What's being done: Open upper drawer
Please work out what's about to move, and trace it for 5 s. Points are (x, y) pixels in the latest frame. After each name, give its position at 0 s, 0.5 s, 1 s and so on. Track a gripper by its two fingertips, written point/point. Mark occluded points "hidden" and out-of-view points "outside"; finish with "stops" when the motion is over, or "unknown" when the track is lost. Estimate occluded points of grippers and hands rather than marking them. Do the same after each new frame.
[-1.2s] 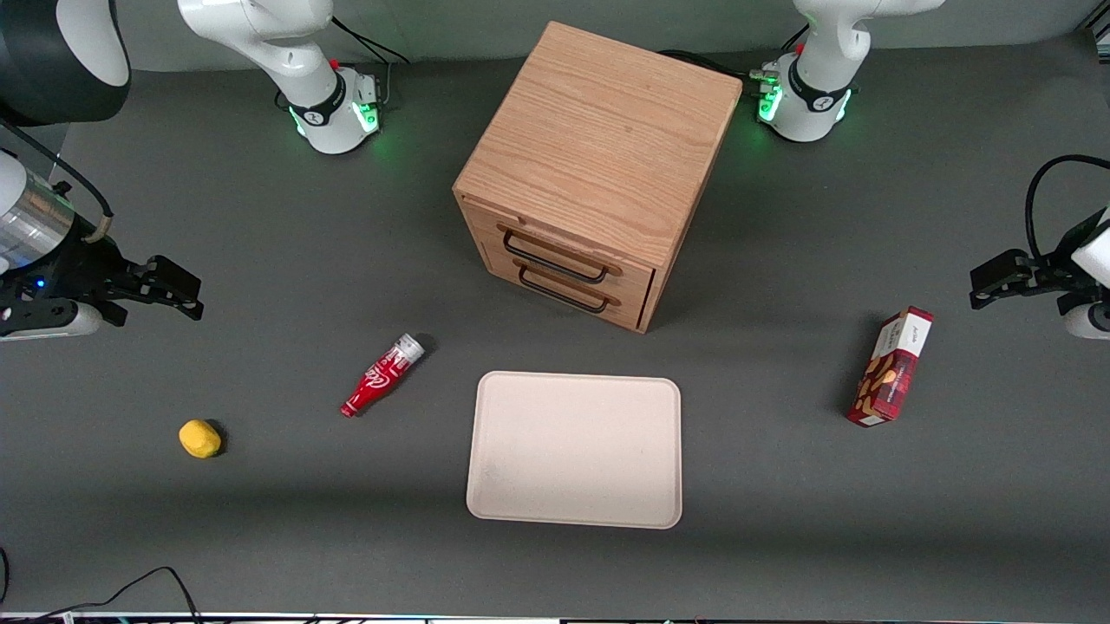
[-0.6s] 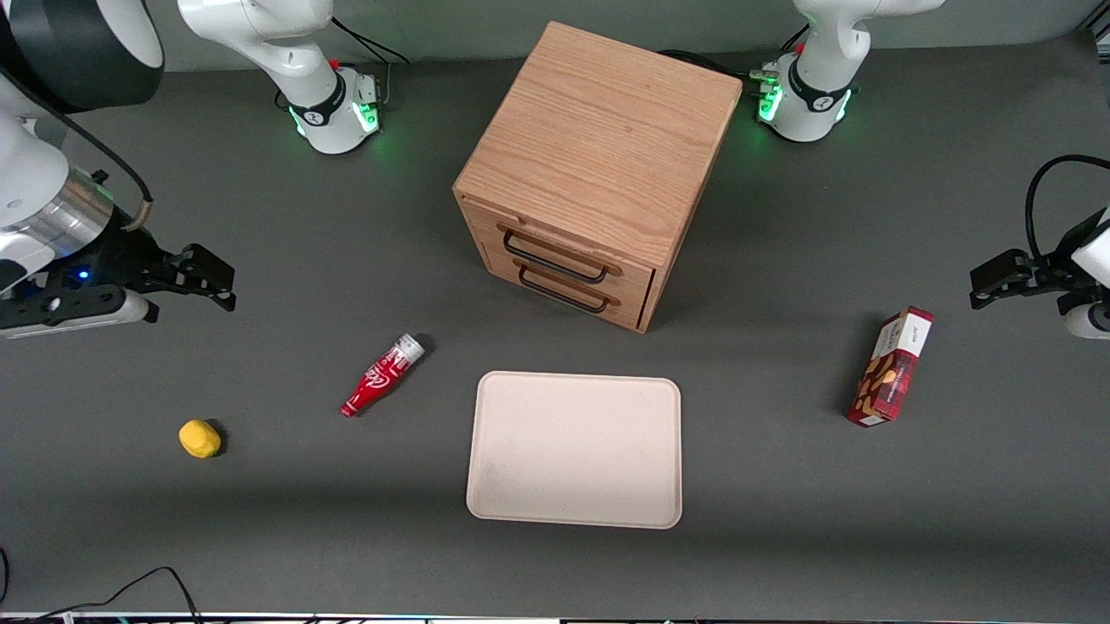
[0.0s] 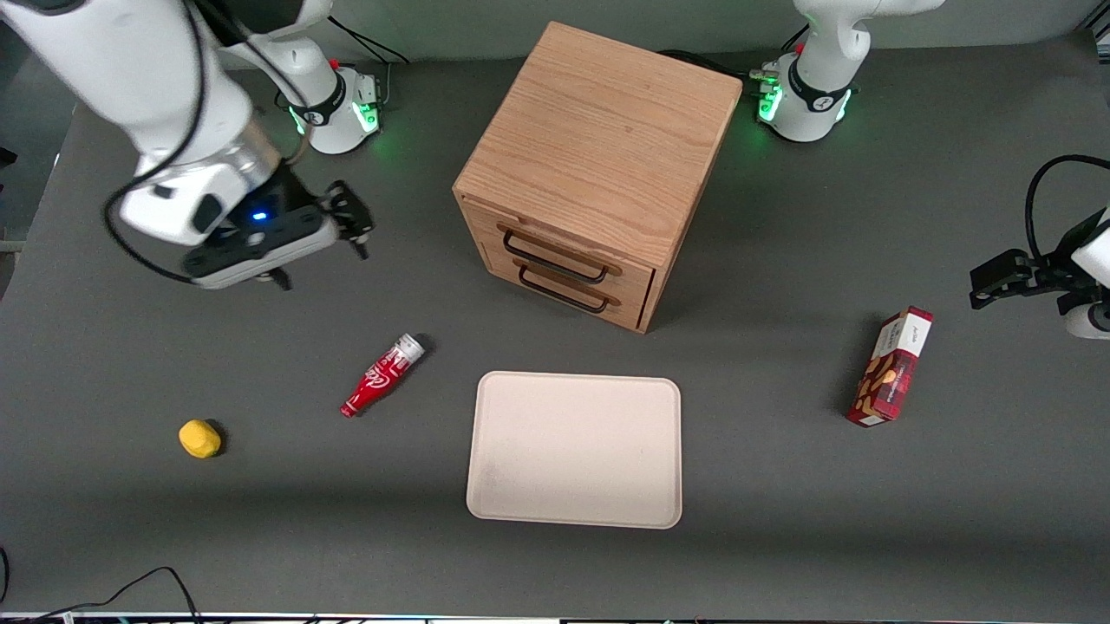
upper wooden drawer: (591, 184) (591, 184) (591, 184) (591, 184) (591, 184) (591, 184) (589, 189) (576, 214) (564, 239) (550, 266) (534, 296)
gripper: (295, 283)/(365, 255) (426, 253)/(482, 214) (474, 279)/(514, 229) (498, 304)/(525, 250) (515, 314)/(537, 260) (536, 311)/(555, 258) (538, 317)/(555, 264) (528, 338)/(545, 285) (507, 375)/(529, 322) (483, 412)/(510, 359) (441, 447)/(473, 394)

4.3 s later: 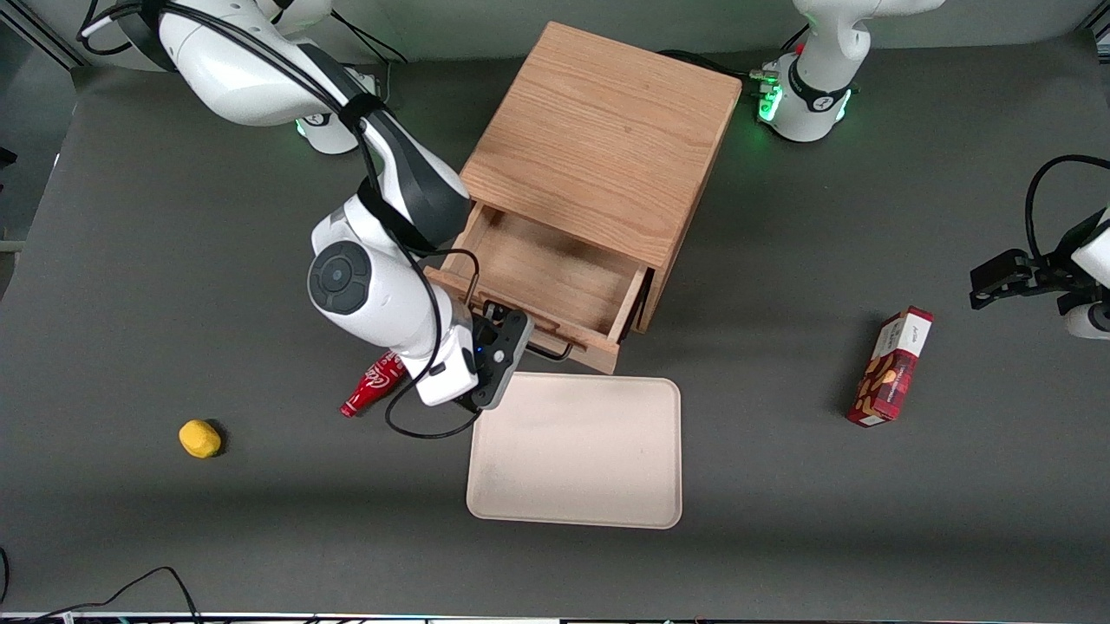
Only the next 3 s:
upper wooden drawer: (557, 253) (541, 283) (525, 313) (520, 322) stops
gripper: (495, 397)/(519, 343) (462, 433)/(492, 380) (419, 460)/(453, 407) (402, 473)/(440, 421) (327, 468)/(377, 419) (124, 379)/(199, 350) (73, 289)/(146, 283)

